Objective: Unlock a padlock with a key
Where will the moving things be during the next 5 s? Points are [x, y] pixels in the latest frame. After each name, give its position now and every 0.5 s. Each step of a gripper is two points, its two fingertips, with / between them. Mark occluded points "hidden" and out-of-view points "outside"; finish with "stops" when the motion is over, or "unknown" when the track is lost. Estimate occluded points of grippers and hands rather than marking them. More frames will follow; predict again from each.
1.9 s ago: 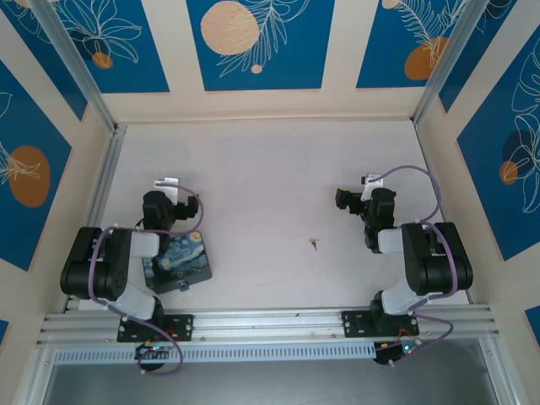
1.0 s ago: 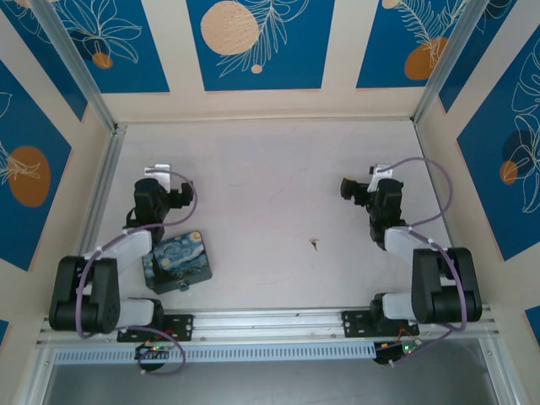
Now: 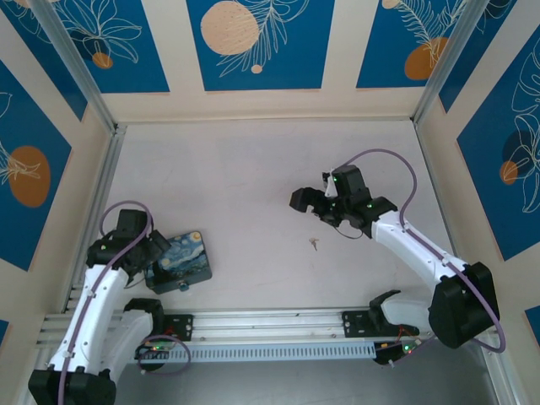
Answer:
Starry Night tin box: [176, 262] [191, 256] [231, 239] [254, 232] [264, 224] [267, 221] [267, 221] [267, 221] [267, 220] [273, 214] [273, 213]
small blue padlock: [184, 287] [197, 280] [235, 264] [254, 256] [264, 247] [267, 245] [267, 245] [267, 245] [267, 243] [272, 238] [272, 237]
robot's left gripper: [128, 269]/[155, 246] [157, 265]/[180, 242] [202, 248]/[227, 231] [227, 230]/[250, 215] [236, 224]/[260, 210] [237, 217]/[261, 204] [212, 223]/[238, 210] [224, 239]/[248, 226] [237, 240]/[261, 228] [245, 230]/[269, 218] [229, 231]/[253, 219]
robot's right gripper: [300, 198]/[323, 209] [288, 212]/[308, 220] [275, 223]/[293, 228] [282, 221]/[294, 225] [292, 206]/[302, 211] [301, 197]/[319, 208] [326, 227]/[332, 230] [316, 246]/[323, 248] [303, 236]/[310, 239] [299, 230]/[306, 233] [312, 230]/[331, 235]

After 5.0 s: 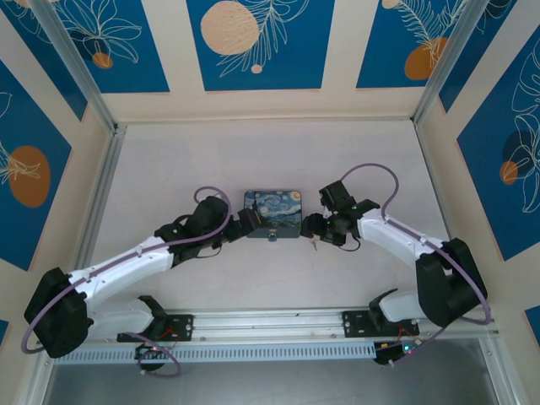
small silver keys on a ring: [314, 243] [313, 245] [312, 246] hidden [292, 219] [292, 213] [291, 204] [285, 198] stops
robot's left gripper: [229, 231]/[253, 219] [227, 233]/[251, 220] [228, 234]/[252, 221] [227, 236]/[251, 223] [255, 219]/[270, 202] [265, 212]/[268, 198] [271, 205]/[279, 197] [270, 209]/[281, 207] [269, 204]/[279, 203] [277, 200]/[284, 198] [279, 199]/[283, 198]
robot's right gripper: [312, 230]/[331, 235] [314, 237]/[330, 237] [316, 238]/[321, 238] [317, 238]/[318, 238] [302, 215]/[303, 215] [302, 200]/[302, 200] [303, 194]/[303, 195] [296, 188]/[296, 189] stops

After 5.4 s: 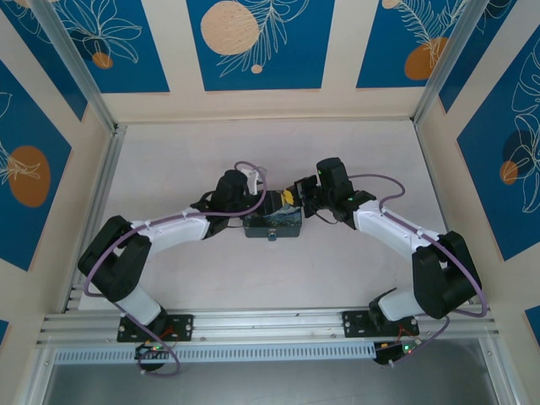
robot's left gripper: [279, 200]/[283, 199] [281, 202]/[281, 202] [283, 195]/[283, 195] [288, 201]/[288, 201] [289, 201]/[289, 201] [289, 200]/[289, 200] [289, 200]/[289, 200] [262, 191]/[275, 184] [261, 198]/[268, 184] [264, 197]/[269, 186] [269, 198]/[273, 190]
robot's right gripper: [293, 189]/[293, 190] [295, 184]/[296, 193] [318, 165]/[325, 176] [300, 173]/[305, 177] [295, 181]/[299, 184] [295, 185]/[297, 187] [295, 185]/[295, 185] [298, 191]/[298, 192] [293, 192]/[293, 192] stops

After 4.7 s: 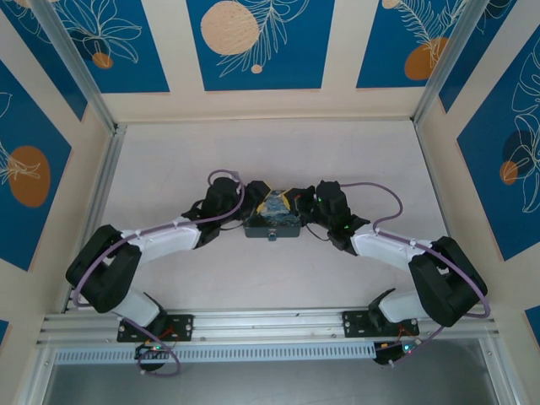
small silver keys on a ring: [279, 197] [278, 195] [278, 195] [276, 190] [273, 183] [272, 180] [274, 179] [281, 178] [284, 181] stops
robot's left gripper: [265, 198]/[270, 188] [272, 197]/[275, 190] [274, 195]/[275, 193] [274, 192]/[274, 192] [267, 179]/[267, 179] [264, 176]/[264, 176] [267, 176]/[267, 176] [276, 174]/[276, 174] [278, 176]/[278, 176] [282, 177]/[282, 177] [283, 179]/[283, 179]
robot's right gripper: [291, 190]/[291, 190] [289, 190]/[289, 190] [289, 189]/[289, 189] [295, 182]/[297, 200] [293, 158]/[304, 181] [292, 153]/[305, 176] [300, 146]/[311, 168] [308, 149]/[320, 170] [312, 166]/[318, 177] [305, 166]/[308, 171] [297, 164]/[299, 168]

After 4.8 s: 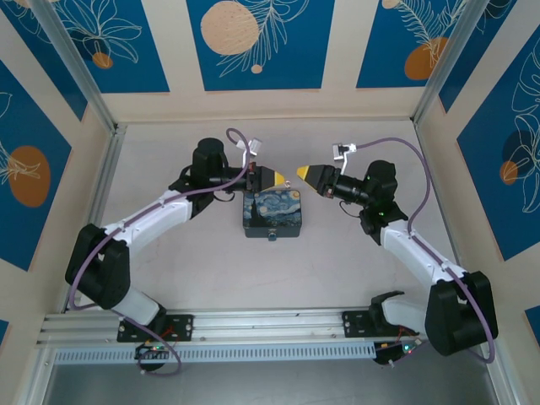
small silver keys on a ring: [287, 183] [287, 182] [286, 182] [286, 181] [285, 181] [291, 196] [297, 216] [297, 217] [292, 213] stops
robot's left gripper: [283, 179]/[283, 179] [283, 177]/[283, 177] [283, 176]/[283, 176] [282, 177]/[282, 177] [282, 177]/[282, 177] [249, 181]/[261, 174] [249, 242]/[269, 242] [259, 243]/[280, 248] [272, 233]/[291, 238] [278, 230]/[294, 231] [275, 229]/[293, 231]
robot's right gripper: [302, 163]/[305, 167] [291, 169]/[294, 173] [292, 173]/[294, 176] [291, 173]/[292, 175] [291, 173]/[292, 173] [299, 187]/[299, 188] [311, 213]/[311, 213] [306, 217]/[306, 217] [300, 205]/[300, 205] stops

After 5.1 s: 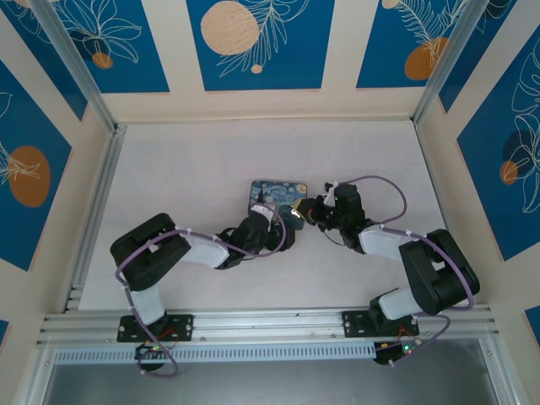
small blue padlock: hidden hidden hidden hidden hidden hidden hidden hidden [286, 225] [275, 225] [273, 226]
small silver keys on a ring: [294, 211] [293, 209] [293, 208] [293, 208] [293, 207] [293, 207] [296, 204] [315, 197] hidden hidden [317, 188]
robot's left gripper: [273, 228]/[292, 231] [285, 226]/[300, 227] [287, 226]/[301, 225] [286, 229]/[298, 227] [286, 230]/[297, 228] [287, 230]/[300, 228] [281, 228]/[301, 226] [266, 220]/[290, 222] [251, 221]/[276, 223] [250, 222]/[275, 223] [256, 229]/[281, 232]
robot's right gripper: [302, 202]/[303, 202] [302, 202]/[302, 202] [302, 201]/[303, 201] [302, 200]/[302, 201] [302, 200]/[302, 200] [301, 199]/[302, 199] [302, 198]/[303, 199] [318, 189]/[318, 189] [341, 200]/[341, 201] [317, 199]/[317, 199] [333, 189]/[334, 189]

